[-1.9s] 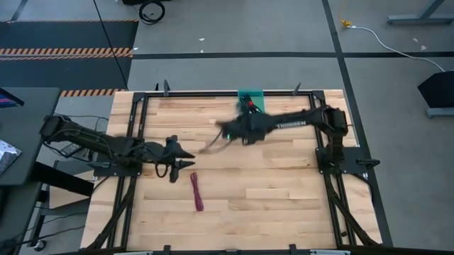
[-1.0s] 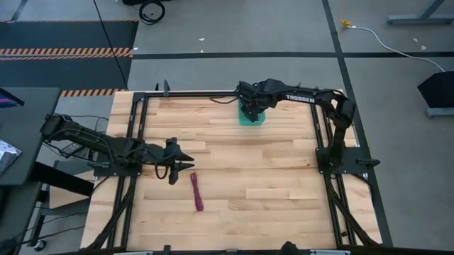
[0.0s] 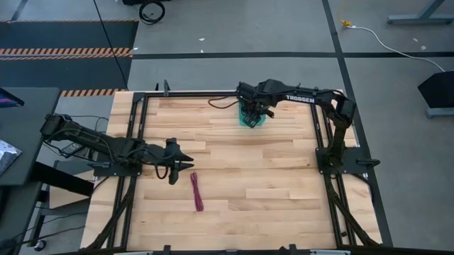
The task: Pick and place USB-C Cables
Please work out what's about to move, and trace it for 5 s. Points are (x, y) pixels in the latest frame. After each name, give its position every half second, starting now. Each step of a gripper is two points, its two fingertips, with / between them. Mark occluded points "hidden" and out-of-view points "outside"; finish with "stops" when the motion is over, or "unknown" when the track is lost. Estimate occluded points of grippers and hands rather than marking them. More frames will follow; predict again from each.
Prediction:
robot's left gripper: (193, 160)/(194, 165) (193, 160)/(193, 165) (193, 160)/(193, 165) (193, 160)/(193, 165) (193, 160)/(193, 165) (193, 160)/(193, 165) (193, 160)/(193, 165) (193, 160)/(193, 165) (193, 160)/(193, 165) (192, 166)/(192, 171) (182, 192)/(180, 197)
robot's right gripper: (254, 117)/(259, 110) (267, 114)/(272, 107) (267, 114)/(272, 106) (265, 121)/(269, 114) (267, 114)/(268, 113) (260, 105)/(261, 104) (264, 114)/(264, 113) (258, 117)/(261, 114) (256, 108)/(258, 104) (243, 157)/(243, 152) (229, 196)/(228, 191)

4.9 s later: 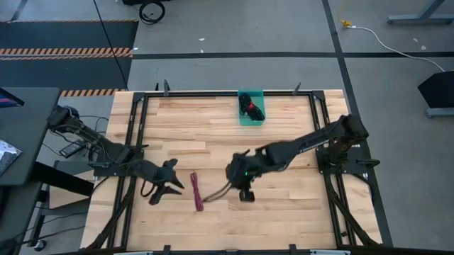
robot's left gripper: (184, 189)/(181, 194) (181, 181)/(180, 187) (187, 187)/(186, 193) (189, 189)/(189, 194) (191, 190)/(191, 195) (192, 189)/(192, 194) (203, 177)/(204, 182) (194, 172)/(194, 177) (192, 176)/(190, 182) (196, 174)/(192, 185) (201, 176)/(195, 184)
robot's right gripper: (231, 188)/(230, 183) (217, 208)/(216, 203) (210, 207)/(209, 202) (220, 211)/(219, 206) (222, 212)/(221, 207) (223, 212)/(221, 208) (227, 215)/(225, 211) (220, 202)/(217, 197) (226, 204)/(224, 199) (239, 202)/(237, 197) (246, 207)/(243, 202)

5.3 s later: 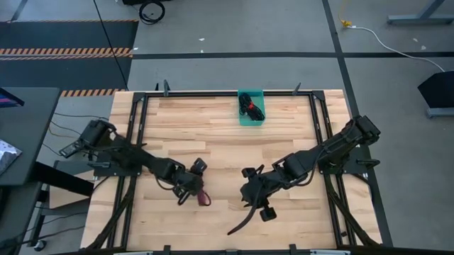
magenta cable bundle: (199, 190) (211, 182) (222, 173) (229, 168) (231, 163) (238, 143) (245, 122) (249, 108) stops
robot's left gripper: (203, 174)/(198, 180) (209, 170)/(209, 170) (218, 165)/(218, 165) (219, 165)/(219, 165) (221, 165)/(221, 165) (222, 159)/(222, 165) (206, 154)/(208, 164) (202, 168)/(204, 175) stops
robot's right gripper: (246, 208)/(243, 203) (247, 207)/(245, 201) (240, 184)/(239, 178) (237, 183)/(235, 169) (238, 169)/(238, 162) (241, 165)/(241, 164) (252, 125)/(252, 124) (258, 107)/(258, 107) (252, 117)/(254, 114) (248, 112)/(254, 105) (235, 108)/(241, 104)

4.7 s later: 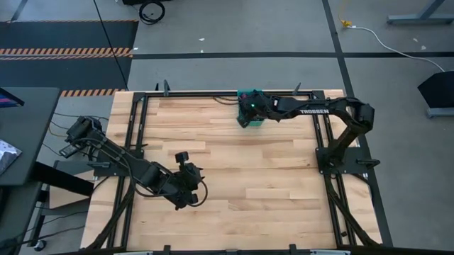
black cable bundle with red tie: (251, 107) (248, 108) (245, 108) (243, 109) (237, 127) (237, 139) (235, 151) (233, 154) stops
magenta cable bundle: (251, 106) (248, 107) (245, 108) (243, 108) (238, 126) (239, 138) (236, 151) (235, 153) stops
teal plastic tray: (250, 108) (248, 108) (246, 108) (243, 108) (238, 124) (239, 137) (235, 149) (234, 153) stops
robot's right gripper: (243, 112)/(249, 106) (235, 110)/(240, 107) (234, 113)/(238, 110) (238, 121)/(238, 120) (239, 141)/(239, 141) (245, 145)/(245, 145) (242, 165)/(242, 164) (242, 168)/(242, 168) stops

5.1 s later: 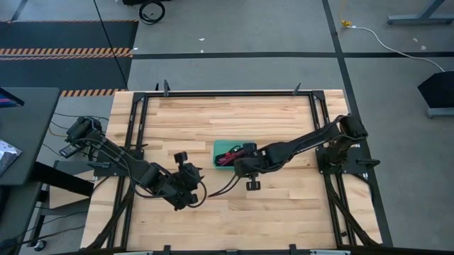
robot's left gripper: (202, 169)/(204, 176) (219, 170)/(219, 173) (226, 153)/(226, 153) (196, 143)/(196, 143) (180, 150)/(180, 150) (178, 155)/(178, 155) stops
robot's right gripper: (243, 171)/(242, 167) (251, 159)/(252, 153) (268, 162)/(269, 159) (275, 152)/(275, 152) (276, 154)/(276, 154) (277, 158)/(277, 158) stops

